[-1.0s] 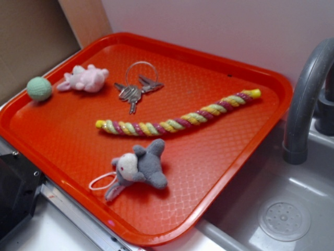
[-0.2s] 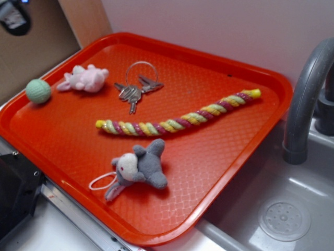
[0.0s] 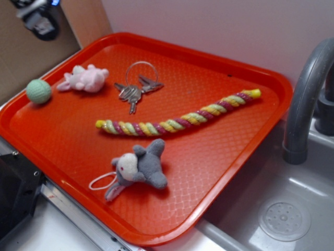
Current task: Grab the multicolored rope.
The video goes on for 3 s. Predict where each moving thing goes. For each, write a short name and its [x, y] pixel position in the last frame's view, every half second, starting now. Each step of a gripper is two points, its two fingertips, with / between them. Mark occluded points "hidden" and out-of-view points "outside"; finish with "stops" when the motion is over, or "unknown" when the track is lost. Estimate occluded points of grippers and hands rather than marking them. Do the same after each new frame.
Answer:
multicolored twisted rope: [180, 122] [180, 122] [180, 122] [180, 122] [182, 118] [164, 95] [154, 82]
robot gripper: [49, 38]/[42, 23] [115, 86]/[108, 65] [145, 124]/[142, 99] [146, 148]/[147, 119] [147, 141]/[148, 127] [139, 116]/[139, 102] [135, 101]/[134, 88]

